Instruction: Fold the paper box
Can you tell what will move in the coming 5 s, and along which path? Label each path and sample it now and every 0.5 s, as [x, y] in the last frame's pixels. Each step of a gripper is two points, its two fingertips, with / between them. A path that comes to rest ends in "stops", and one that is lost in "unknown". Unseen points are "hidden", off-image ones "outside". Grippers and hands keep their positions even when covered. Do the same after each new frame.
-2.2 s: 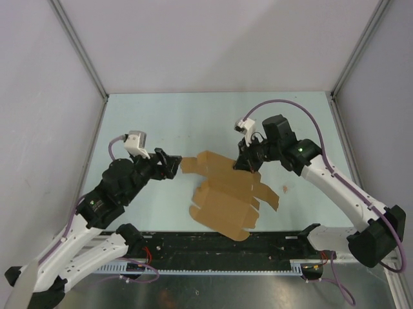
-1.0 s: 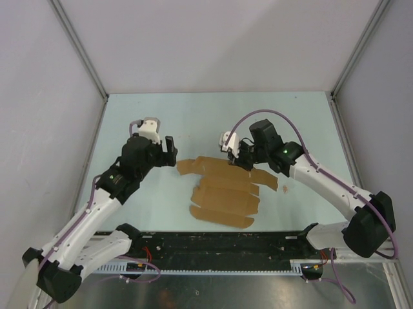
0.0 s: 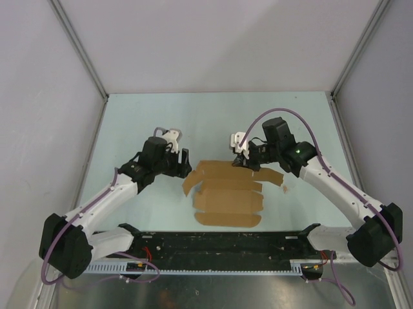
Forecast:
brown cardboard box: [229, 192] [227, 191] [224, 191] [221, 194] [216, 200] [214, 203] [215, 205] stops
robot's left gripper: [176, 165]/[190, 168] [178, 167]/[192, 170] [178, 167]/[193, 168] [180, 171]/[194, 173] [182, 177]/[195, 179] [181, 178]/[193, 181] [183, 183]/[195, 187] [186, 188]/[198, 193] [185, 185]/[198, 190] [188, 183]/[201, 189] [189, 182]/[202, 189]
robot's right gripper: [232, 164]/[232, 164] [229, 162]/[229, 162] [227, 161]/[227, 161] [228, 165]/[228, 165] [226, 171]/[226, 171] [227, 175]/[227, 175] [225, 182]/[225, 182] [225, 183]/[225, 183] stops

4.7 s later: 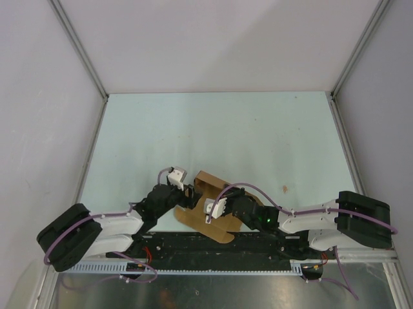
robot's left gripper: [189, 186]/[202, 192] [191, 181]/[204, 189] [196, 181]/[208, 188] [199, 183]/[208, 189] [199, 183]/[207, 188] [200, 183]/[204, 186] [200, 186]/[202, 188] stops
robot's right gripper: [224, 185]/[224, 185] [224, 186]/[224, 186] [223, 189]/[223, 189] [223, 192]/[223, 190] [223, 194]/[223, 191] stops

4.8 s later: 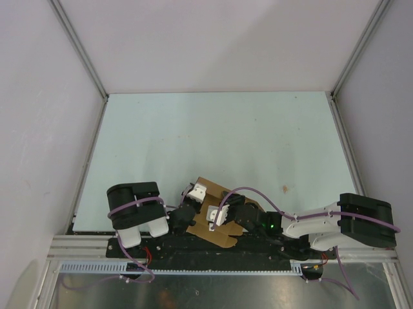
brown cardboard box: [219, 212] [219, 212] [219, 212] [219, 214] [220, 221] [220, 226] [219, 228] [219, 227] [221, 223] [224, 207] [225, 199]
robot's left gripper: [198, 188]/[203, 190] [198, 188]/[200, 189] [199, 188]/[200, 189] [196, 186]/[205, 190] [198, 182]/[206, 185] [201, 185]/[208, 188] [194, 178]/[200, 181] [193, 179]/[198, 182] [187, 176]/[193, 178] [172, 162]/[177, 162] [180, 164]/[190, 168]
robot's right gripper: [222, 196]/[222, 193] [221, 196]/[222, 193] [221, 196]/[222, 193] [219, 199]/[220, 193] [219, 199]/[221, 189] [218, 205]/[220, 195] [218, 210]/[219, 200] [219, 206]/[219, 201] [223, 193]/[223, 193] [231, 175]/[231, 175] [228, 172]/[228, 172]

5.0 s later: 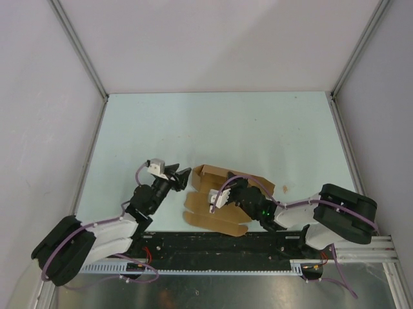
robot's left gripper: [179, 164]/[190, 167] [190, 170]/[198, 175] [197, 180]/[203, 184] [199, 186]/[204, 190] [198, 186]/[206, 193] [196, 183]/[206, 192] [200, 179]/[209, 188] [201, 180]/[207, 186] stops
robot's right gripper: [228, 172]/[228, 172] [229, 172]/[229, 172] [229, 173]/[229, 173] [228, 176]/[228, 176] [227, 177]/[227, 177] [226, 178]/[226, 178] [226, 179]/[226, 179] [226, 180]/[226, 180] [226, 180]/[226, 180] [225, 183]/[226, 181] [225, 185]/[226, 182]

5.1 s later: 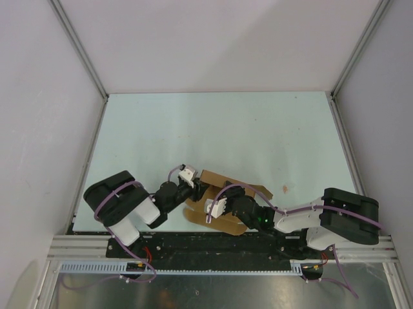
robot's left gripper: [203, 179]/[209, 183] [204, 177]/[211, 182] [205, 178]/[207, 179] [206, 177]/[206, 177] [205, 177]/[210, 180] [200, 182]/[207, 186] [197, 179]/[205, 183] [194, 168]/[201, 172] [176, 167]/[185, 170] [184, 170]/[192, 172] [186, 179]/[190, 180]
robot's right gripper: [225, 185]/[226, 182] [225, 185]/[225, 182] [225, 185]/[225, 183] [224, 185]/[225, 183] [224, 186]/[224, 184] [224, 186]/[224, 184] [223, 188]/[224, 184] [223, 192]/[224, 181] [219, 193]/[225, 178] [250, 169]/[260, 166] [269, 186]/[281, 187]

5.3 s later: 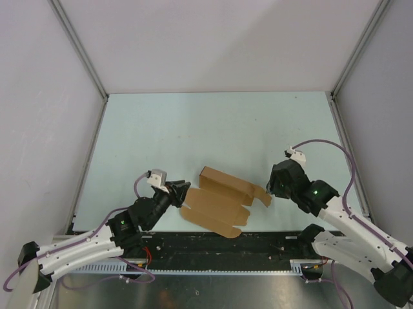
robot's left gripper: [185, 181]/[189, 182] [184, 180]/[187, 181] [180, 167]/[180, 167] [193, 158]/[193, 158] [199, 165]/[199, 165] [201, 170]/[201, 170] [200, 174]/[200, 174] [196, 179]/[196, 179] [186, 180]/[186, 180] [186, 161]/[186, 161] [202, 164]/[202, 164]
robot's right gripper: [268, 186]/[279, 188] [256, 188]/[265, 189] [251, 186]/[254, 187] [253, 190]/[253, 190] [251, 189]/[251, 189] [247, 188]/[247, 188] [244, 187]/[244, 187] [242, 182]/[242, 182] [247, 180]/[247, 180] [253, 181]/[253, 181] [256, 186]/[256, 186]

